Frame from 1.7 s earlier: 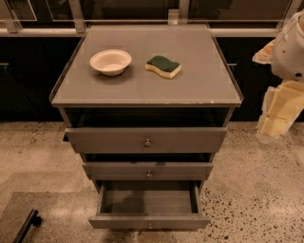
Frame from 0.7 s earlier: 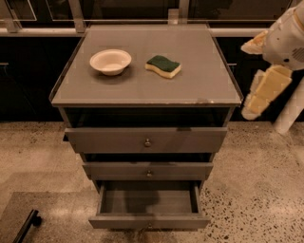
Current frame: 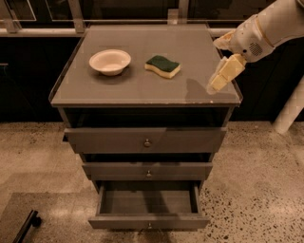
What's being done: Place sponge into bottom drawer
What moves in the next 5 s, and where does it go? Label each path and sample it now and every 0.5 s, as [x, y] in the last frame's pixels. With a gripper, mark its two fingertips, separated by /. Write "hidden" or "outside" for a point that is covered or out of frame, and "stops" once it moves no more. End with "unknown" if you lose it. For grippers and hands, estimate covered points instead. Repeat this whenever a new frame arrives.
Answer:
robot gripper: [210, 91]/[214, 43] [209, 89]/[217, 41] [202, 84]/[214, 40] [193, 79]/[208, 40] [187, 78]/[203, 42] [183, 79]/[199, 45] [177, 81]/[194, 50] [172, 82]/[189, 53] [165, 83]/[182, 55] [162, 80]/[175, 56] [158, 77]/[169, 57]

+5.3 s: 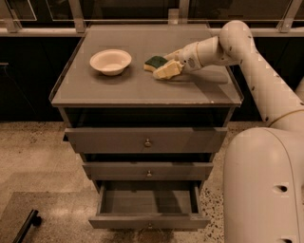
green and yellow sponge: [161, 67] [162, 66] [162, 65] [165, 62] [173, 53] [181, 49] [177, 63] [179, 73] [181, 83] [184, 104] [183, 110]
robot gripper: [155, 75]/[164, 57] [156, 74]/[164, 57] [158, 71]/[165, 56] [160, 68]/[168, 53] [168, 60]/[178, 44] [174, 58]/[187, 39] [170, 72]/[184, 52] [172, 82]/[186, 62] [174, 92]/[189, 73] [176, 113]/[191, 95] [176, 121]/[190, 103]

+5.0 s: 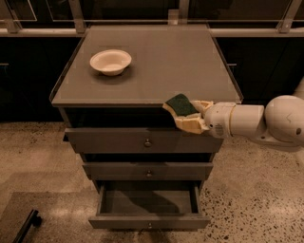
green and yellow sponge: [183, 110] [187, 126] [189, 142] [188, 156] [185, 163] [184, 169] [184, 179] [183, 182] [182, 184] [181, 188] [180, 191]
robot gripper: [176, 121]/[190, 103] [179, 135]/[194, 118] [181, 149]/[196, 134] [182, 162]/[194, 150] [180, 168]/[192, 159] [179, 174]/[191, 165] [179, 183]/[190, 177] [178, 186]/[189, 179] [178, 188]/[189, 183] [177, 191]/[187, 188] [175, 193]/[185, 191]

